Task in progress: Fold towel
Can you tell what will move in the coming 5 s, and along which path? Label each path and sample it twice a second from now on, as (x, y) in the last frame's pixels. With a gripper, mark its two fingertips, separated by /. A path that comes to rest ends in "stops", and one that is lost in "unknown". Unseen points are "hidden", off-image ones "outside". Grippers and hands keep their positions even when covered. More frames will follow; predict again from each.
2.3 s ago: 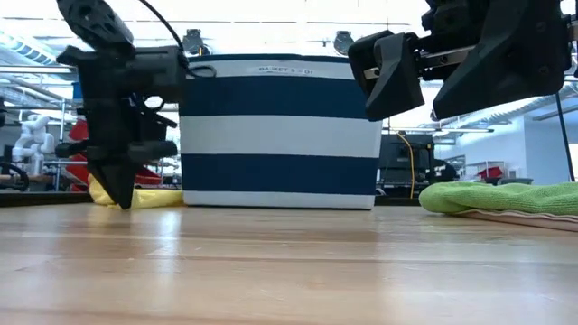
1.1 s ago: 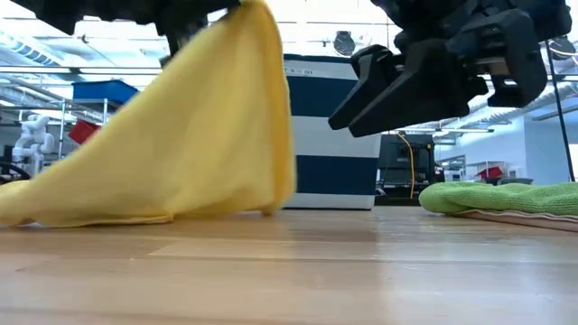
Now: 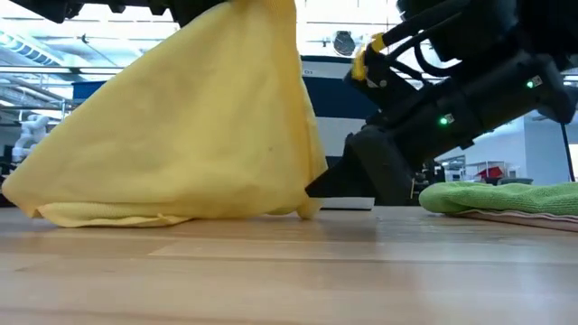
yellow towel: (197, 131) (197, 129) (205, 124) (292, 104) (214, 145) (177, 158) (189, 163) (201, 167) (212, 172) (213, 174) (215, 176)
robot's left gripper: outside outside outside outside outside outside (270, 23)/(270, 23) (269, 54)/(269, 54) (268, 57)/(268, 57) (262, 74)/(262, 74) (262, 75)/(262, 75)
robot's right gripper: (310, 193)/(322, 182) (318, 193)/(319, 191) (324, 159)/(324, 159) (409, 1)/(409, 1) outside (459, 46)/(449, 48) (336, 166)/(326, 158) (292, 200)/(290, 190) (278, 193)/(276, 185) (275, 167)/(271, 157) (266, 192)/(264, 184)

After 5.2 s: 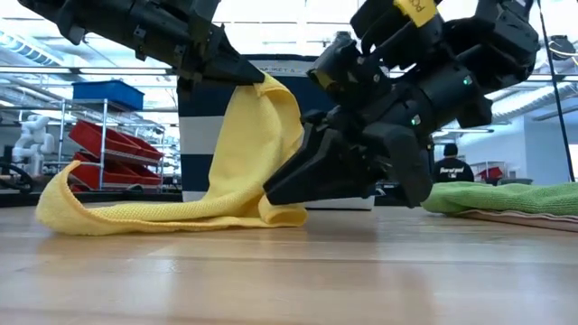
yellow towel: (215, 177) (215, 177) (215, 178) (219, 171) (301, 129) (408, 70) (396, 76) (392, 130) (383, 171) (357, 194) (375, 212)
robot's left gripper: (262, 75)/(262, 75) (262, 75)/(262, 75) (261, 77)/(261, 77) (261, 78)/(261, 78) (273, 37)/(273, 37) outside outside (300, 59)/(300, 59) (300, 72)/(302, 66) (287, 87)/(296, 79) (296, 85)/(301, 74)
robot's right gripper: (269, 198)/(265, 191) (282, 221)/(279, 216) (274, 203)/(273, 201) (271, 178)/(271, 178) outside outside outside outside (462, 97)/(449, 95) (466, 96)/(443, 95) (530, 141)/(477, 142)

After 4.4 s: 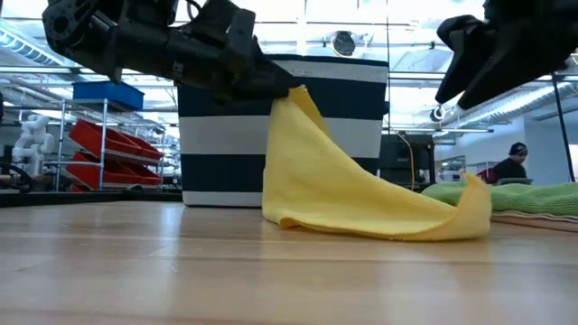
yellow towel: (352, 190) (375, 212) (375, 212) (375, 212) (375, 162) (366, 153) (363, 149) (364, 143) (370, 129) (376, 130) (384, 125)
robot's left gripper: (288, 87)/(297, 78) (291, 86)/(298, 77) (285, 104)/(282, 95) (276, 116)/(271, 109) (283, 141)/(279, 139) (311, 97)/(317, 91) (336, 76)/(345, 67) (333, 108)/(346, 112) (305, 96)/(319, 104) (299, 96)/(312, 106) (320, 126)/(334, 129)
robot's right gripper: (459, 107)/(439, 102) (531, 108)/(479, 115) (493, 201)/(446, 193) (471, 202)/(467, 201) (394, 74)/(393, 74) (381, 37)/(381, 37) (375, 41)/(375, 41) (386, 32)/(386, 32) (413, 4)/(413, 4) (416, 10)/(416, 10) outside

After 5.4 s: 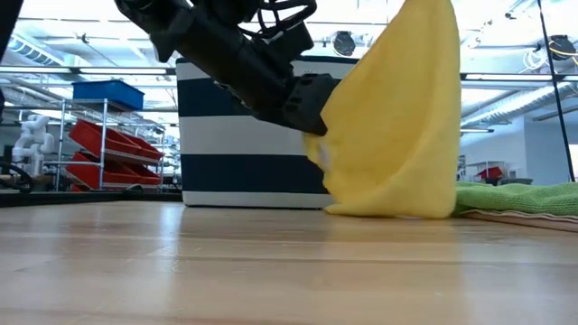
yellow towel: (396, 119) (396, 121) (396, 122) (386, 109) (368, 59) (375, 113) (378, 170) (406, 154) (416, 113) (383, 109) (363, 161)
robot's left gripper: (311, 123)/(325, 126) (312, 120)/(319, 122) (302, 132)/(309, 135) (298, 77)/(298, 78) outside outside (278, 81)/(278, 81) (271, 74)/(271, 74) outside outside outside
robot's right gripper: outside outside outside outside outside outside (447, 66)/(447, 66) (433, 10)/(433, 10) outside outside outside

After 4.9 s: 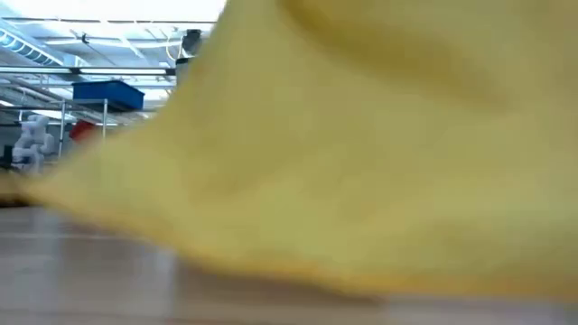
yellow towel: (361, 153) (368, 189) (376, 200) (384, 200) (387, 200) (388, 198) (386, 198) (376, 207) (366, 215) (363, 216) (361, 219)
robot's left gripper: outside (276, 78)/(276, 78) (271, 109)/(271, 109) (250, 133)/(250, 133) (243, 142)/(243, 142) (246, 128)/(246, 128) (235, 139)/(235, 139) (235, 133)/(235, 133) (234, 139)/(224, 140) (225, 140)/(209, 138) (193, 157)/(175, 156)
robot's right gripper: outside (441, 83)/(441, 83) (452, 107)/(452, 107) (543, 75)/(543, 75) (553, 123)/(553, 123) outside outside outside outside outside/(532, 139) (557, 135)/(500, 140)

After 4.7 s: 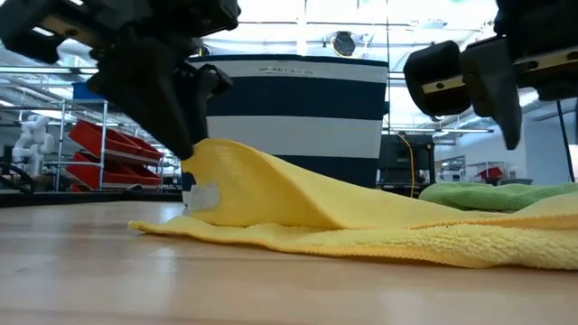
yellow towel: (361, 218) (361, 220) (361, 220) (361, 220) (362, 221) (364, 222) (376, 224) (385, 223) (379, 229) stops
robot's left gripper: (208, 148)/(191, 146) (196, 165)/(184, 166) (223, 184)/(223, 180) (227, 210)/(230, 203) (240, 204)/(241, 198) (238, 203)/(238, 203) (254, 190)/(254, 190) (245, 184)/(245, 184) (246, 182)/(243, 181) (266, 172)/(260, 171) (265, 157)/(252, 148)
robot's right gripper: (573, 136)/(512, 142) (553, 128)/(496, 134) (563, 203)/(503, 202) (559, 209)/(499, 206) (559, 211)/(499, 208) (563, 217)/(503, 213) outside/(525, 241) outside/(527, 243) outside/(527, 243) (564, 222)/(504, 217) (521, 194)/(477, 193)

